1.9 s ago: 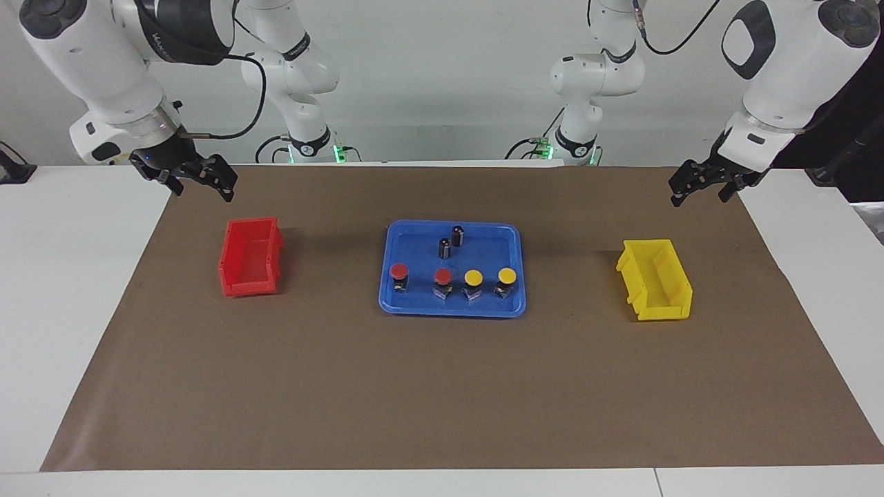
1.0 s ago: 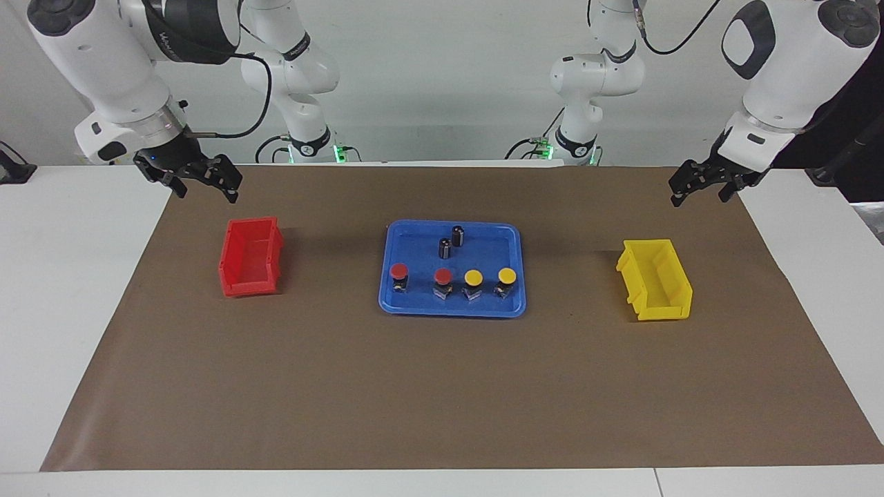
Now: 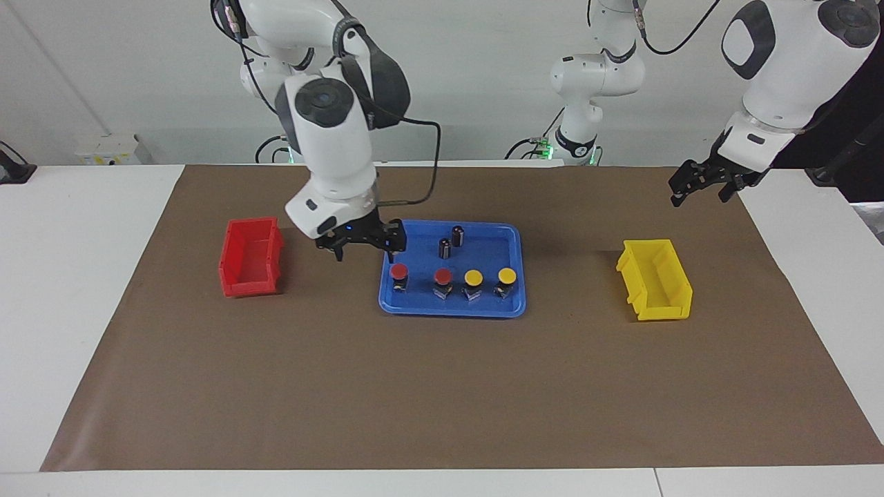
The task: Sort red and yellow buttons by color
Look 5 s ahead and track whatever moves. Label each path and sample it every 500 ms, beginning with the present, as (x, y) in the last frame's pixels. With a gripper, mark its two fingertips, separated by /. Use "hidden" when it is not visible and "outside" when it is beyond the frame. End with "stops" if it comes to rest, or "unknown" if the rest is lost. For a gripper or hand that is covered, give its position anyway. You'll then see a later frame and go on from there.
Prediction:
red push button: (399, 277) (399, 277) (399, 277) (399, 277) (399, 277) (398, 279) (374, 271) (302, 240) (244, 222) (239, 230) (245, 235)
robot's left gripper: (678, 203)/(722, 198) (678, 203)/(722, 198) (667, 202)/(712, 199) (664, 203)/(709, 200) (672, 210)/(716, 205) (669, 215)/(712, 211) (671, 219)/(712, 214) (552, 252)/(588, 246) (506, 278)/(536, 272) (488, 275)/(518, 271) (493, 280)/(518, 276)
robot's right gripper: (341, 257)/(388, 259) (379, 279)/(419, 281) (374, 272)/(413, 275) (378, 274)/(412, 276) (383, 275)/(410, 276) (390, 274)/(410, 274) (383, 276)/(401, 277) (283, 227)/(303, 226) (222, 213)/(240, 210) (229, 226)/(246, 223) (236, 233)/(253, 230)

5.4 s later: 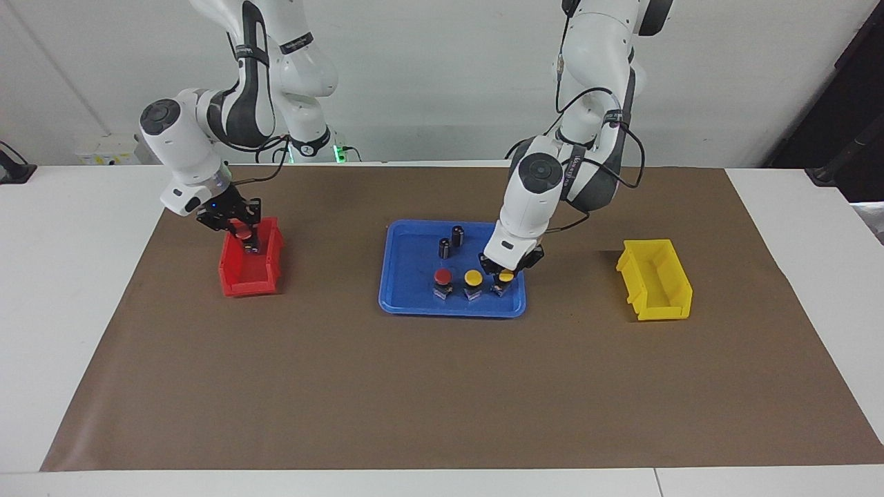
red push button: (442, 284) (442, 284) (442, 284) (442, 284) (442, 284) (442, 284) (442, 284) (442, 285) (424, 285) (339, 264) (283, 255)
yellow push button: (503, 282) (572, 248) (630, 254) (665, 261) (654, 264) stops
robot's left gripper: (495, 278)/(511, 275) (553, 243)/(571, 238) (667, 240)/(686, 238) (663, 254)/(680, 254) (647, 260)/(663, 260) (643, 260)/(665, 260) (650, 245)/(688, 245) (674, 193)/(722, 194) (664, 191)/(713, 193) (568, 238)/(611, 237) (468, 259)/(508, 255)
robot's right gripper: (238, 236)/(254, 233) (242, 239)/(260, 236) (226, 235)/(254, 228) (334, 238)/(372, 235) (426, 281)/(462, 281) (423, 284)/(457, 285) (422, 284)/(455, 285) (426, 282)/(453, 283) (431, 285)/(448, 285) (326, 260)/(345, 261) (215, 249)/(235, 247)

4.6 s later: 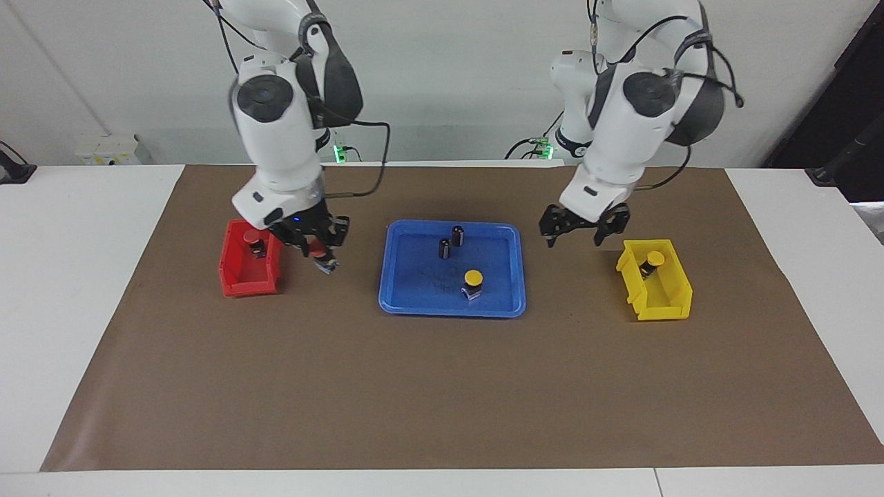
red push button: (322, 257) (278, 254) (247, 254) (250, 259) stops
yellow push button: (472, 284) (472, 284) (472, 284) (478, 282) (527, 272) (644, 266) (668, 283) (667, 291) stops
robot's left gripper: (548, 246)/(591, 244) (464, 259)/(503, 255) (453, 278)/(490, 274) (463, 281)/(480, 278) (513, 267)/(531, 263) (653, 256)/(673, 256) (665, 273)/(684, 275) (666, 282)/(684, 284) (661, 285)/(679, 287) stops
robot's right gripper: (306, 253)/(326, 254) (215, 249)/(234, 247) (228, 253)/(246, 251) (234, 259)/(251, 257) (240, 264)/(258, 261) (237, 263)/(260, 259) (197, 240)/(242, 234) (160, 192)/(207, 194) (141, 171)/(193, 174) (126, 169)/(176, 174) (135, 170)/(186, 174)

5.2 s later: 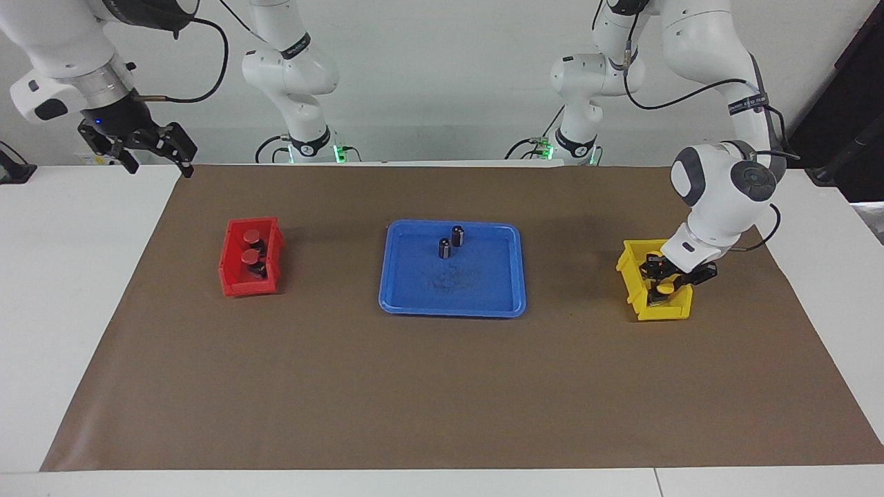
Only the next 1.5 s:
robot's left gripper: (654, 285)/(673, 288) (659, 281)/(689, 285) (675, 248)/(721, 252) (667, 205)/(715, 208)

